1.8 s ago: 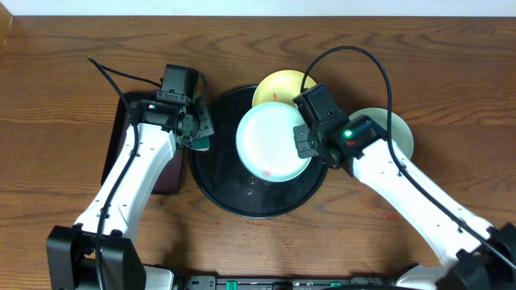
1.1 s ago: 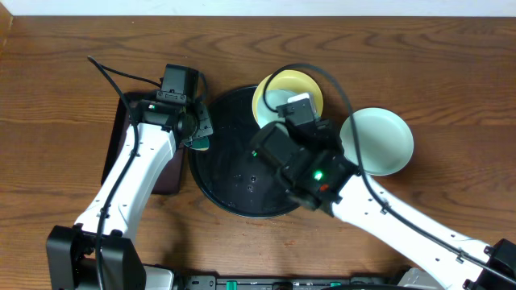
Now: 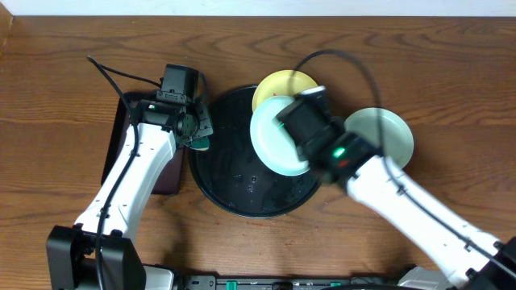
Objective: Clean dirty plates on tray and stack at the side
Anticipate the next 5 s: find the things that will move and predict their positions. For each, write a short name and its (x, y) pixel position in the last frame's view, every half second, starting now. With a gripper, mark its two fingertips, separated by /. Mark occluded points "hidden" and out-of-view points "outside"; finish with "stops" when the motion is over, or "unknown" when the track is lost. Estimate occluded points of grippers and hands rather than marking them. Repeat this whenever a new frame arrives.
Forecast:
light mint plate: (285, 135) (317, 137) (350, 139) (377, 140) stops
yellow plate: (288, 104) (288, 104) (288, 104) (288, 104) (288, 104) (288, 104) (288, 104) (288, 104) (287, 107) (276, 119) (262, 133)
robot's right gripper: (321, 127)/(321, 127) (399, 130)/(399, 130) (417, 148)/(417, 148) (400, 133)/(410, 139) (350, 83)/(363, 84) (315, 86)/(327, 85) (314, 90)/(322, 89) (315, 88)/(321, 88) (318, 94)/(318, 94) (307, 117)/(307, 117) (292, 126)/(296, 125)

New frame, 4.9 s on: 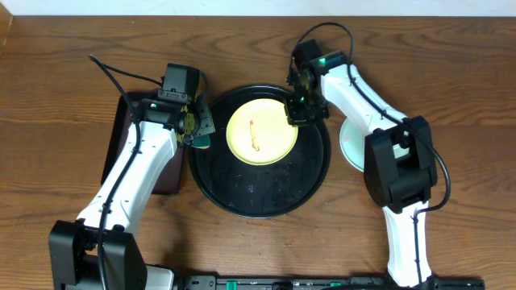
yellow plate: (262, 132) (262, 135) (263, 135) (258, 139) (257, 141) (253, 142) (250, 143) stops
green and yellow sponge: (199, 132) (199, 132) (208, 134) (214, 135) (214, 135) (219, 136) (231, 138) (242, 138) (246, 136) (241, 140) (243, 142)
robot's left gripper: (194, 124)/(196, 124) (194, 124)/(196, 124) (205, 125)/(207, 124) (210, 128)/(212, 128) (210, 127)/(212, 126) (213, 126)/(216, 126) (232, 139)/(234, 139) (237, 145)/(239, 145) (246, 129)/(248, 129) (230, 146)/(232, 146) (252, 140)/(254, 140)
robot's right gripper: (294, 124)/(295, 124) (293, 125)/(298, 125) (296, 129)/(296, 129) (290, 133)/(290, 133) (291, 142)/(293, 142) (284, 137)/(284, 137) stops

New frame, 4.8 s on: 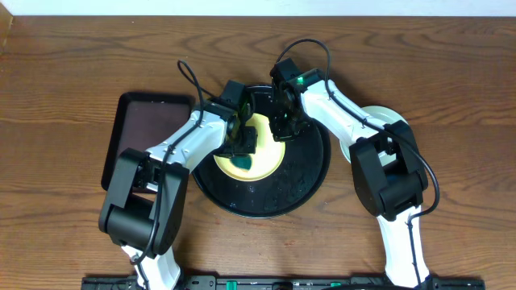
green and yellow sponge: (243, 148) (243, 133) (234, 152) (252, 158) (237, 144) (245, 149) (248, 149) (233, 147) (248, 153) (238, 141) (223, 134)
robot's left gripper: (245, 149)/(247, 149) (238, 127)/(240, 127) (234, 155)/(236, 155) (252, 160)/(254, 160) (230, 143)/(232, 143) (232, 155)/(234, 156) (248, 148)/(250, 149) (225, 144)/(227, 144) (248, 160)/(250, 160) (231, 139)/(233, 139) (214, 128)/(216, 128)

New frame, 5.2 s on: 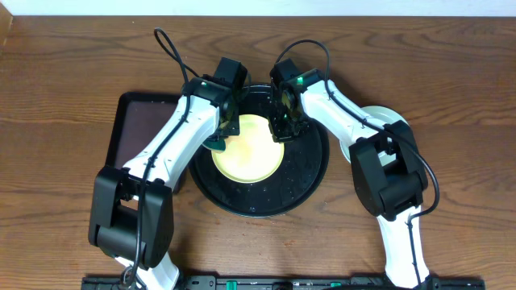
yellow plate: (248, 149) (265, 132) (289, 109) (290, 103) (295, 90) (301, 80) (308, 83) (332, 99) (369, 116) (376, 134) (373, 136)
green and yellow sponge: (218, 132) (212, 131) (212, 129) (212, 129) (212, 129) (212, 129) (212, 129) (212, 129) (212, 128) (208, 126) (180, 125)
robot's left gripper: (212, 129)/(215, 129) (207, 127)/(210, 127) (210, 125)/(212, 124) (210, 124)/(213, 124) (210, 124)/(213, 124) (210, 124)/(213, 124) (210, 124)/(213, 124) (210, 124)/(213, 124) (211, 124)/(213, 123) (211, 123)/(213, 123) (172, 116)/(175, 115)
robot's right gripper: (281, 140)/(281, 140) (298, 121)/(298, 121) (324, 96)/(324, 96) (318, 95)/(318, 95) (321, 87)/(321, 87) (330, 82)/(330, 82) (327, 86)/(327, 86) (360, 92)/(360, 92) (419, 123)/(419, 123) (407, 137)/(416, 140) (380, 119)/(402, 124)

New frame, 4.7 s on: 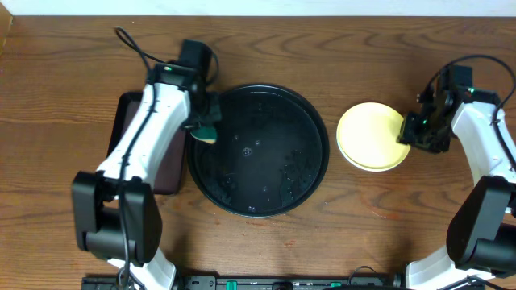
green and yellow sponge: (204, 125) (158, 124) (154, 135) (157, 140) stops
robot's left gripper: (202, 120)/(204, 119) (152, 115)/(154, 115) (153, 133)/(156, 133) (142, 141)/(167, 140) (116, 108)/(149, 103) stops
robot's right gripper: (398, 140)/(414, 145) (356, 115)/(382, 118) (329, 118)/(359, 116) (329, 122)/(361, 120) (353, 103)/(395, 99) (394, 100)/(450, 93) (404, 92)/(464, 86) (413, 122)/(468, 123) (391, 157)/(440, 156) (381, 164)/(426, 162) (379, 165)/(423, 163)

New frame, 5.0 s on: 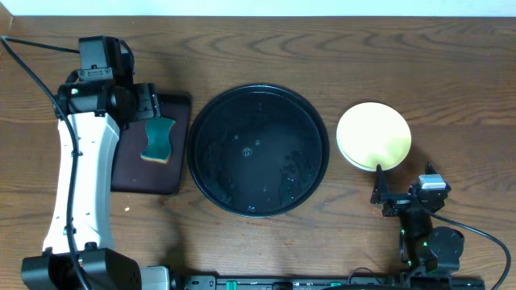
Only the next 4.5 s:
robot's left gripper: (116, 108)/(150, 103) (116, 108)/(150, 103) (110, 114)/(145, 109) (123, 140)/(159, 136) (137, 163)/(171, 161) stops

